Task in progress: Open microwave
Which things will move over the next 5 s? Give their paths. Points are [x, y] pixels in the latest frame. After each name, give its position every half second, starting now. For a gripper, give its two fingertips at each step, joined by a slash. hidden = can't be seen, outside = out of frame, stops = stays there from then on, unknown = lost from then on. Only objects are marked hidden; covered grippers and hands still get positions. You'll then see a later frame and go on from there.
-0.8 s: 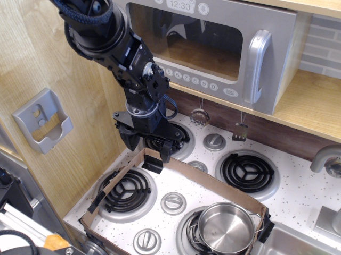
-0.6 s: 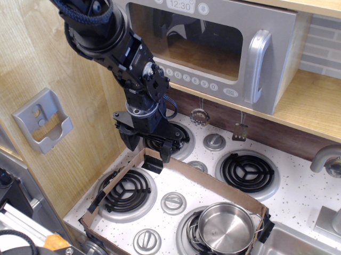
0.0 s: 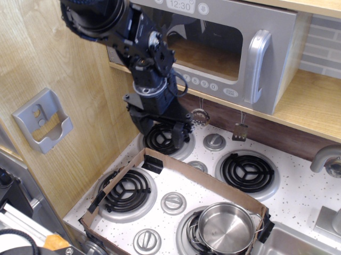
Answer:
gray microwave door: [193, 45] [193, 45] [193, 45] [193, 45] [193, 45] [192, 46] [189, 50] [187, 52] stops
black gripper: [145, 134]/[178, 148] [187, 110]/[226, 122] [221, 84]/[264, 97] [233, 74]/[274, 86] [240, 67]/[272, 78] [240, 70]/[262, 76] [230, 80]/[250, 86] [205, 100]/[241, 110] [204, 141]/[252, 152] [245, 157]/[294, 172] [276, 141]/[316, 161]

